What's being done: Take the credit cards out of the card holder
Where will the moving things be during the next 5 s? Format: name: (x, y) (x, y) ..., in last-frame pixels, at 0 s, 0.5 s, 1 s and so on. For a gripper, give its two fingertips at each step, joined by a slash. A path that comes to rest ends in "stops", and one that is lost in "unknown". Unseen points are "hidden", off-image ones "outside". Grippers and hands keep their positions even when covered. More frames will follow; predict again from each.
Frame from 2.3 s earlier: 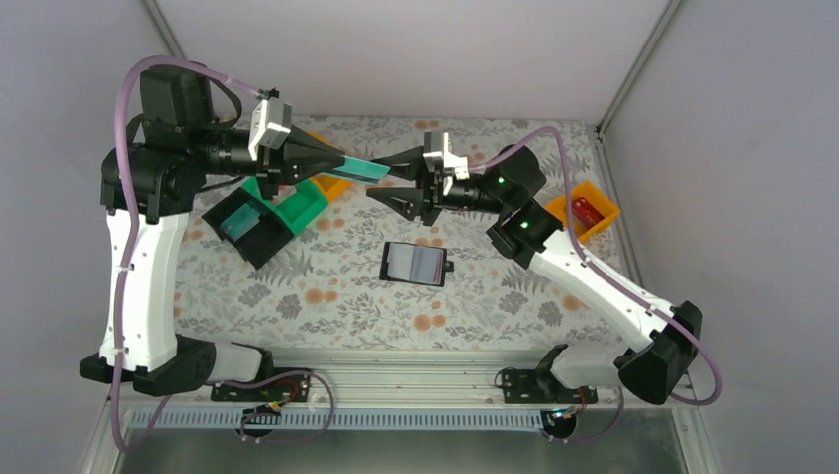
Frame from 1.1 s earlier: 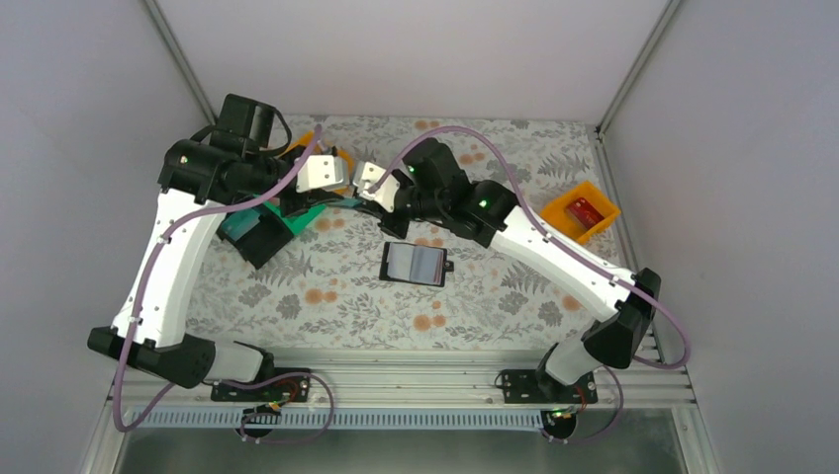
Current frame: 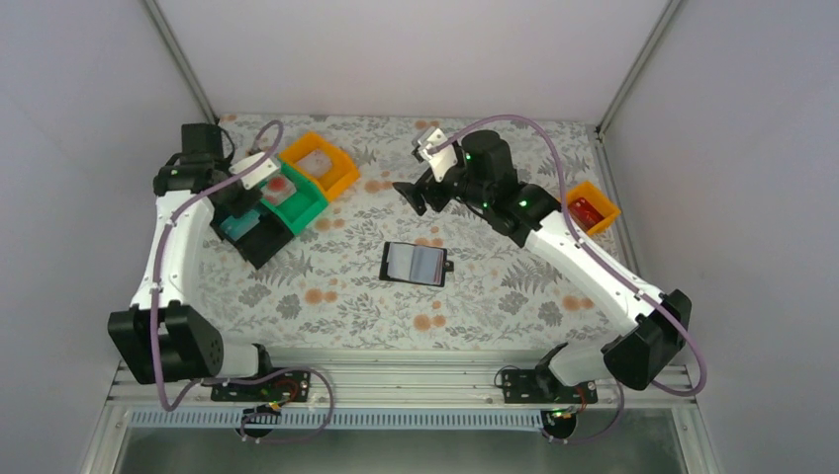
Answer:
robot's left gripper: (251, 190)/(252, 191) (223, 202)/(224, 203) (236, 203)/(237, 203) (228, 206)/(229, 207) (228, 210)/(229, 211) (232, 215)/(233, 216) (226, 206)/(234, 216) (225, 204)/(243, 226) (230, 177)/(252, 196) (271, 164)/(295, 187) (355, 230)/(372, 248)
robot's right gripper: (394, 185)/(425, 151) (399, 186)/(430, 151) (399, 187)/(429, 151) (399, 190)/(427, 152) (397, 192)/(425, 154) (396, 197)/(421, 157) (395, 200)/(419, 159) (395, 204)/(418, 162) (396, 200)/(421, 161) (397, 174)/(431, 156) (412, 238)/(442, 235)

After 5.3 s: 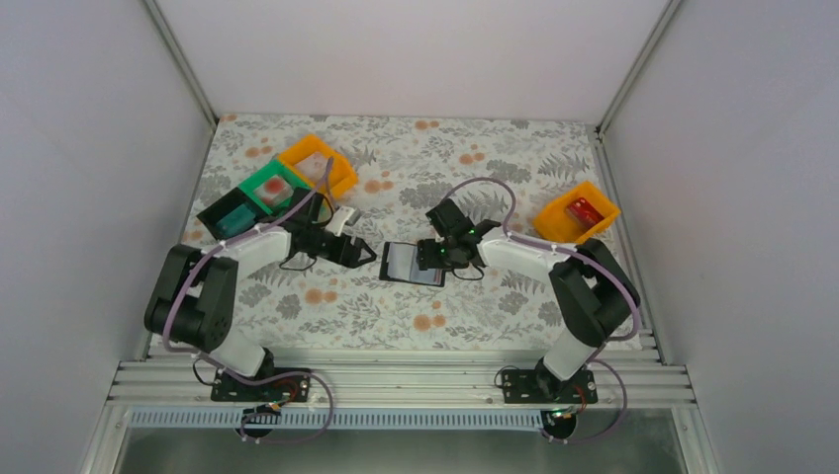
robot's left gripper: (355, 250)/(376, 257) (365, 263)/(381, 263) (379, 268)/(388, 267) (383, 269)/(385, 269) (383, 269)/(385, 268) (383, 268)/(385, 268) (382, 265)/(384, 265) stops
robot's right gripper: (417, 259)/(443, 259) (418, 261)/(434, 260) (406, 262)/(417, 261) (400, 257)/(409, 256) (389, 257)/(395, 256) (394, 260)/(407, 259) (372, 247)/(400, 244) (382, 252)/(404, 249) (394, 252)/(417, 250) (419, 253)/(441, 251) (404, 246)/(420, 245)

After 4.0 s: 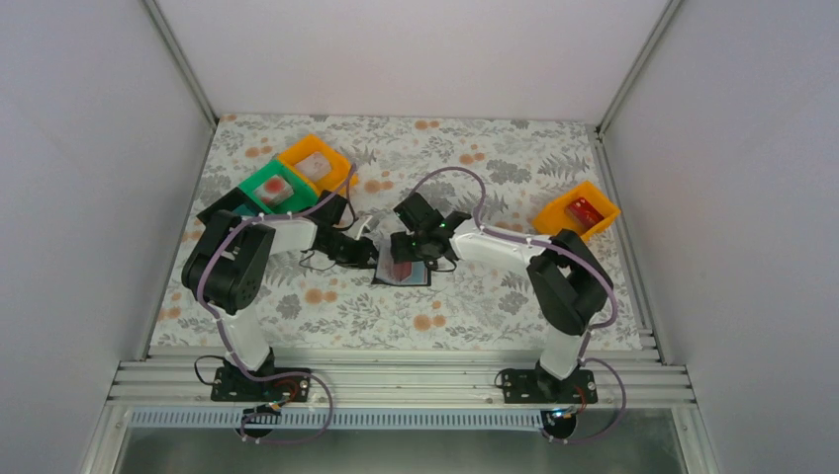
black card holder: (401, 266) (402, 265) (404, 265) (409, 270) (410, 272) (412, 274) (415, 276) (417, 275) (417, 270) (414, 267) (412, 264)
pale pink card: hidden hidden (391, 261) (397, 267) (400, 271) (404, 274) (408, 275) (410, 273) (409, 268) (407, 266) (404, 262)
robot's left gripper: (383, 265)/(385, 265) (383, 265)/(385, 265) (386, 262)/(388, 262) (393, 264)/(394, 264) (392, 264)/(394, 265) (392, 265)/(394, 266) (385, 254)/(397, 258) (382, 237)/(394, 243) (393, 251)/(399, 254) (401, 239)/(406, 243) (400, 253)/(406, 258)
robot's right gripper: (393, 251)/(415, 249) (422, 256)/(444, 254) (402, 248)/(418, 246) (392, 253)/(417, 251) (393, 250)/(414, 250) (399, 255)/(418, 253) (405, 258)/(422, 258) (408, 252)/(425, 253) (407, 247)/(423, 250) (406, 242)/(421, 245) (403, 240)/(418, 244)

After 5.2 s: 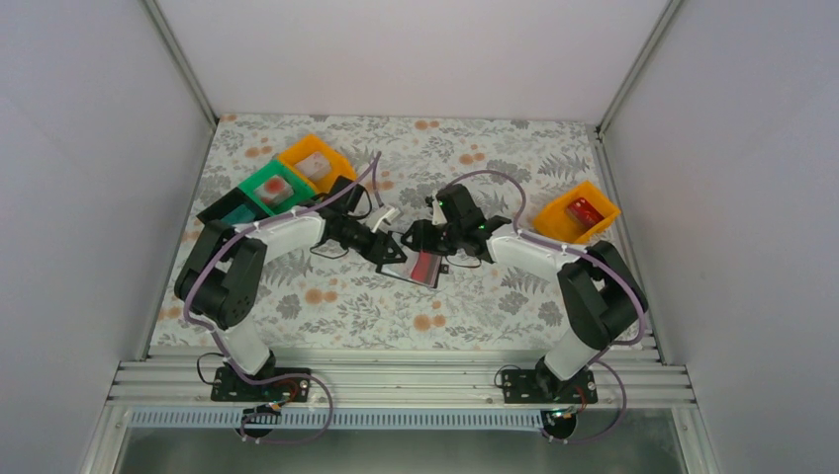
black card holder: (410, 263) (413, 261) (413, 250) (413, 247) (411, 239) (408, 234) (400, 238) (395, 238) stops
pale pink card: (402, 261) (405, 257) (409, 247) (410, 244) (410, 240) (407, 239) (402, 242) stops
robot's left gripper: (399, 255)/(406, 259) (401, 258)/(402, 259) (405, 253)/(405, 253) (405, 253)/(405, 254) (394, 236)/(395, 242) (390, 233)/(385, 251) (394, 246)/(394, 247) stops
robot's right gripper: (403, 239)/(418, 242) (407, 234)/(429, 238) (419, 250)/(427, 249) (413, 250)/(417, 249) (413, 242)/(413, 241) (412, 242)/(413, 241) (406, 244)/(408, 240) (414, 245)/(417, 241) (410, 243)/(412, 240) (408, 247)/(412, 242) (405, 254)/(409, 249)

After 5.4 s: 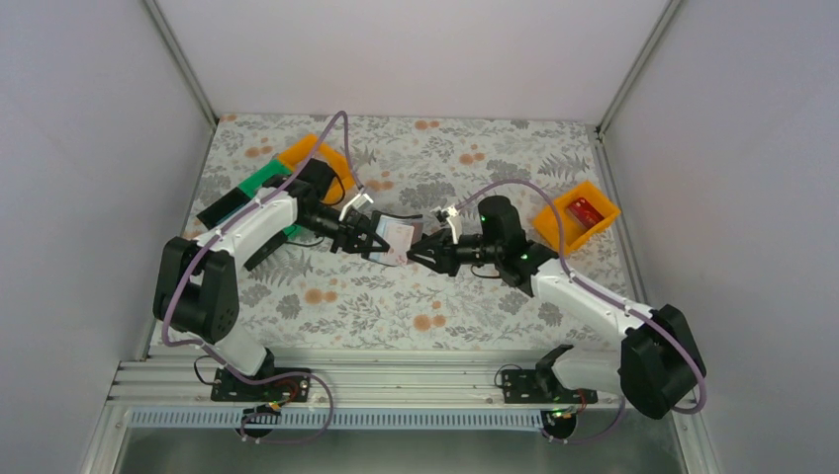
black card holder: (393, 238) (392, 237) (394, 236) (398, 236) (400, 237) (399, 237) (395, 241) (393, 256) (394, 266) stops
pale pink card: (399, 242) (398, 241) (398, 241) (401, 242) (403, 242) (408, 242) (424, 240) (437, 239) (432, 235) (424, 212) (398, 178)
robot's left gripper: (389, 246)/(389, 247) (389, 246)/(388, 247) (388, 245)/(388, 246) (390, 244)/(388, 247) (389, 245)/(389, 246) (387, 243)/(387, 244) (386, 244)/(386, 244) (386, 258)/(386, 258) (374, 270)/(377, 269) (353, 230)/(368, 238) (350, 164)/(361, 193)
robot's right gripper: (408, 254)/(412, 249) (406, 255)/(410, 250) (401, 253)/(401, 252) (408, 254)/(408, 253) (411, 254)/(412, 251) (415, 254)/(415, 253) (434, 248)/(435, 247) (445, 250)/(446, 250) (438, 248)/(439, 247) (430, 226)/(431, 226) (388, 172)/(389, 172)

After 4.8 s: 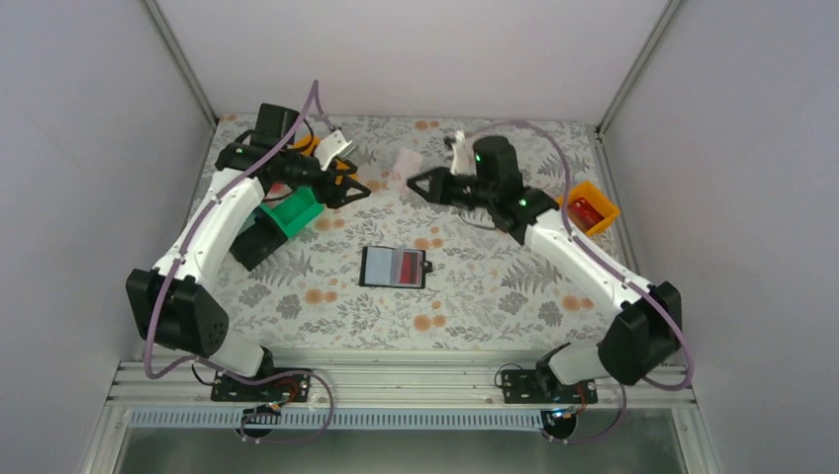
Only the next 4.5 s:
pale pink card: (405, 172) (382, 192) (387, 217) (383, 233) (381, 237) (381, 239) (365, 221) (343, 197) (321, 173) (315, 168)
robot's left gripper: (356, 170)/(369, 193) (341, 149)/(351, 191) (385, 195)/(371, 233) (390, 231)/(375, 239) (375, 234)/(362, 242) (376, 239)/(375, 239) (357, 220)/(356, 221) (331, 117)/(332, 119) (311, 144)/(311, 145) (307, 155)/(308, 155)
robot's right gripper: (408, 184)/(409, 184) (390, 204)/(390, 204) (395, 231)/(396, 231) (395, 246)/(395, 245) (395, 247)/(395, 247) (393, 248)/(394, 247) (405, 224)/(433, 209) (433, 210)/(468, 203) stops

